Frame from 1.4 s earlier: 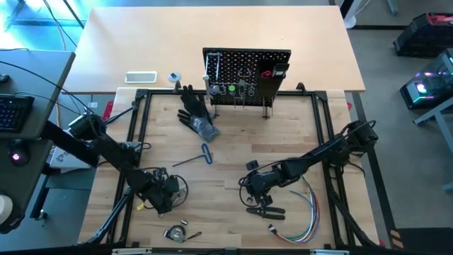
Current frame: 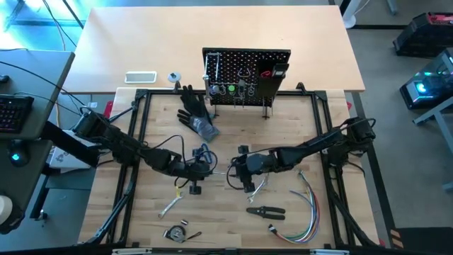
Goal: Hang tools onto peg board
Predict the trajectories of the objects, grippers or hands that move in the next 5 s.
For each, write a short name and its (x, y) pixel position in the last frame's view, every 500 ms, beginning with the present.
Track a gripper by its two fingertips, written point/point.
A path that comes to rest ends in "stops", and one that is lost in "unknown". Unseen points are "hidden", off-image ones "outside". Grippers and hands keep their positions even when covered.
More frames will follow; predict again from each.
silver combination wrench: (219, 174) (225, 168) (227, 166) (227, 166) (228, 165) (228, 165) (228, 159) (230, 149) (231, 140) (229, 136) (225, 138)
robot's left gripper: (212, 172)/(212, 172) (216, 168)/(216, 168) (220, 167)/(220, 167) (220, 166)/(220, 166) (220, 165)/(220, 165) (220, 163)/(220, 166) (218, 157)/(219, 164) (208, 143)/(210, 151) (200, 132)/(203, 141) (204, 129)/(206, 139) (218, 129)/(220, 139)
robot's right gripper: (229, 175)/(228, 168) (227, 175)/(226, 167) (227, 168)/(227, 161) (227, 164)/(227, 162) (227, 163)/(227, 163) (227, 162)/(227, 162) (231, 157)/(231, 157) (237, 150)/(237, 150) (242, 140)/(242, 140) (241, 135)/(241, 135) (237, 135)/(237, 135)

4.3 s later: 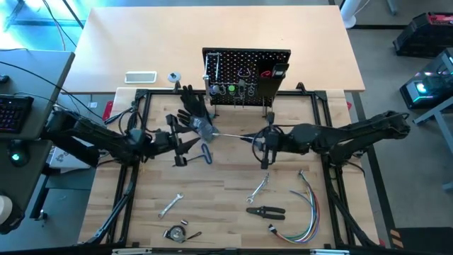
silver combination wrench: (230, 135) (227, 137) (224, 139) (222, 140) (222, 138) (222, 139) (220, 141) (220, 140) (222, 140) (221, 137) (219, 134)
robot's left gripper: (199, 129)/(201, 138) (214, 131)/(216, 141) (224, 129)/(225, 140) (226, 131)/(226, 142) (224, 139)/(224, 141) (224, 140)/(224, 142) (226, 141)/(226, 143) (226, 141)/(226, 143) (228, 143)/(228, 143) (231, 135)/(231, 135) (231, 134)/(231, 134)
robot's right gripper: (241, 137)/(241, 137) (238, 136)/(238, 136) (234, 139)/(234, 139) (231, 139)/(231, 139) (231, 137)/(231, 137) (226, 140)/(226, 140) (229, 139)/(229, 139) (229, 139)/(229, 139) (227, 141)/(227, 138) (228, 139)/(229, 133) (228, 135)/(228, 133)

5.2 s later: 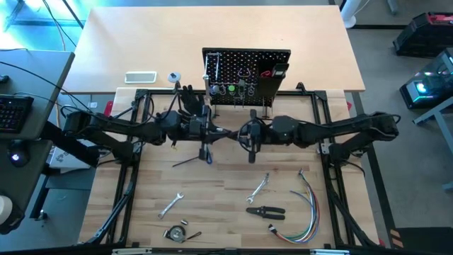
silver combination wrench: (218, 132) (218, 119) (218, 105) (217, 91) (218, 88) stops
robot's left gripper: (231, 134)/(231, 134) (228, 122)/(229, 128) (222, 127)/(222, 136) (222, 137)/(223, 146) (222, 138)/(222, 147) (222, 139)/(222, 147) (222, 139)/(222, 148) (218, 149)/(218, 157) (216, 163)/(215, 171) (230, 173)/(229, 181) (243, 175)/(242, 182)
robot's right gripper: (228, 135)/(228, 134) (227, 130)/(227, 130) (228, 110)/(228, 110) (220, 99)/(220, 99) (221, 97)/(221, 97) (223, 92)/(223, 92) (223, 93)/(224, 90) (225, 106)/(227, 101) (239, 133)/(241, 127) (256, 174)/(256, 168) (265, 178)/(265, 173)

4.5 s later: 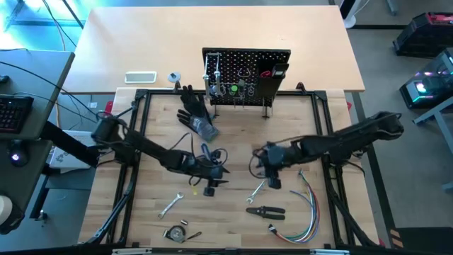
silver combination wrench: (258, 188) (257, 186) (256, 183) (254, 181) (252, 181) (252, 181) (252, 180) (252, 178) (251, 176) (250, 172) (246, 161)
robot's left gripper: (230, 173)/(229, 181) (243, 175)/(242, 182) (248, 186)/(246, 193) (248, 178)/(248, 187) (246, 176)/(245, 187) (245, 167)/(244, 178) (246, 175)/(244, 187) (243, 175)/(241, 187) (240, 171)/(240, 179) (239, 171)/(239, 176) (236, 161)/(236, 165)
robot's right gripper: (256, 174)/(256, 168) (265, 178)/(265, 173) (265, 177)/(265, 171) (263, 173)/(264, 167) (261, 170)/(263, 165) (263, 176)/(265, 171) (263, 176)/(265, 171) (261, 176)/(263, 171) (260, 175)/(262, 170) (259, 174)/(261, 169) (260, 163)/(262, 157)

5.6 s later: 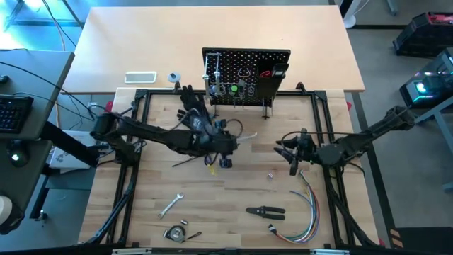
silver combination wrench: (241, 139) (244, 127) (244, 126) (240, 122) (234, 116) (229, 111) (226, 98) (212, 95) (202, 94) (200, 92) (199, 91)
robot's left gripper: (238, 137)/(239, 142) (241, 124)/(242, 129) (241, 124)/(242, 129) (236, 123)/(237, 128) (223, 114)/(225, 119) (224, 113)/(226, 118) (220, 100)/(223, 105) (205, 97)/(209, 102) (197, 95)/(201, 99) (195, 95)/(199, 99) (193, 94)/(197, 97)
robot's right gripper: (274, 148)/(276, 143) (277, 149)/(279, 143) (289, 160)/(289, 152) (304, 154)/(303, 146) (298, 156)/(298, 148) (296, 151)/(296, 144) (290, 148)/(290, 141) (285, 148)/(285, 141) stops

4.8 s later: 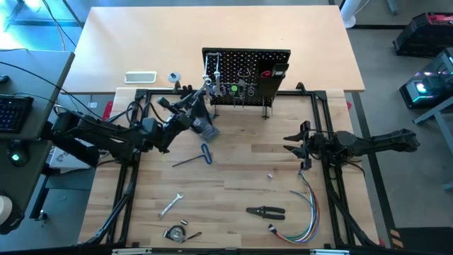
silver combination wrench: (200, 91) (198, 90) (197, 87) (196, 83) (198, 80) (203, 80) (207, 81) (208, 83) stops
robot's left gripper: (194, 94)/(198, 98) (192, 92)/(196, 96) (191, 91)/(195, 95) (190, 85)/(195, 88) (193, 82)/(197, 85) (203, 81)/(208, 84) (203, 81)/(210, 87) (201, 84)/(211, 92) (200, 99)/(209, 108) (205, 144)/(207, 156) (185, 182)/(185, 194)
robot's right gripper: (283, 146)/(283, 139) (283, 146)/(283, 139) (282, 146)/(282, 139) (282, 146)/(282, 139) (282, 145)/(283, 139) (282, 145)/(282, 139) (282, 146)/(282, 139) (282, 146)/(282, 139) (281, 149)/(281, 143) (278, 162)/(277, 156) (272, 165)/(271, 159)

